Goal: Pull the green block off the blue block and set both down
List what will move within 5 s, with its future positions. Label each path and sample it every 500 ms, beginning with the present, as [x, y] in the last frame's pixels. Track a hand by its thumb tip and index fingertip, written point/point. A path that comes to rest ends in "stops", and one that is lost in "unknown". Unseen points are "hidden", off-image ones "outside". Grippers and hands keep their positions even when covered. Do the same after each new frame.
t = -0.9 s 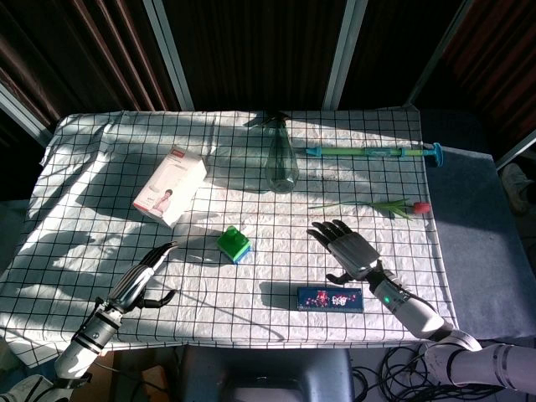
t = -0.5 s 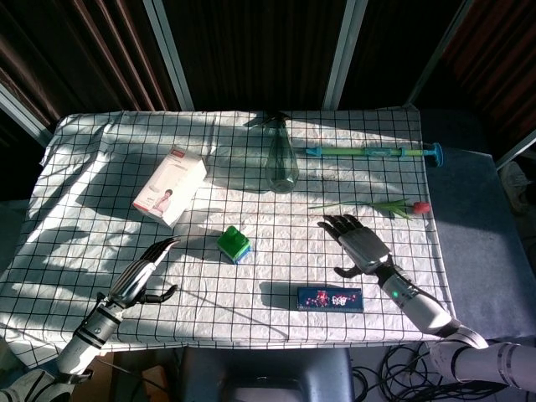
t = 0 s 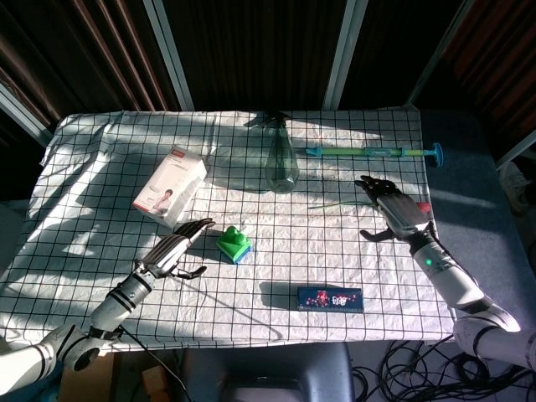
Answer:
green block: [233, 243] [233, 243] [233, 243] [231, 244] [220, 240] [208, 234] [223, 243] [231, 250] [229, 252] [227, 251] [199, 240]
blue block: [235, 250] [235, 250] [235, 250] [234, 250] [228, 246] [221, 237] [240, 245] [247, 249] [245, 253] [247, 252] [276, 248]
left robot hand: [205, 268]/[214, 223] [225, 265]/[241, 223] [232, 262]/[246, 232] [233, 259]/[245, 237] [224, 254]/[235, 233] [212, 248]/[219, 225] [222, 257]/[232, 231] [231, 262]/[240, 237] [230, 263]/[237, 241] [229, 263]/[236, 243] [202, 252]/[209, 232]
right robot hand: [361, 232]/[355, 182] [369, 220]/[365, 170] [373, 220]/[369, 171] [375, 220]/[372, 171] [369, 221]/[366, 173] [348, 224]/[344, 175] [281, 238]/[273, 183] [249, 258]/[236, 204] [245, 264]/[240, 234] [244, 262]/[240, 234] [273, 259]/[274, 229]

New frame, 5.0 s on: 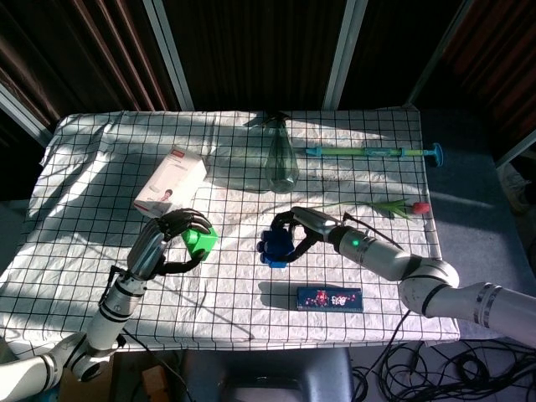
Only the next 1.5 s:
green block: [199, 240] [167, 247] [171, 265] [171, 264]
blue block: [276, 248] [326, 236] [343, 234] [344, 235]
left robot hand: [202, 252]/[209, 232] [174, 256]/[178, 240] [178, 274]/[185, 248] [134, 274]/[132, 229]
right robot hand: [273, 259]/[274, 229] [329, 250]/[324, 217] [348, 246]/[337, 205] [384, 242]/[375, 192]

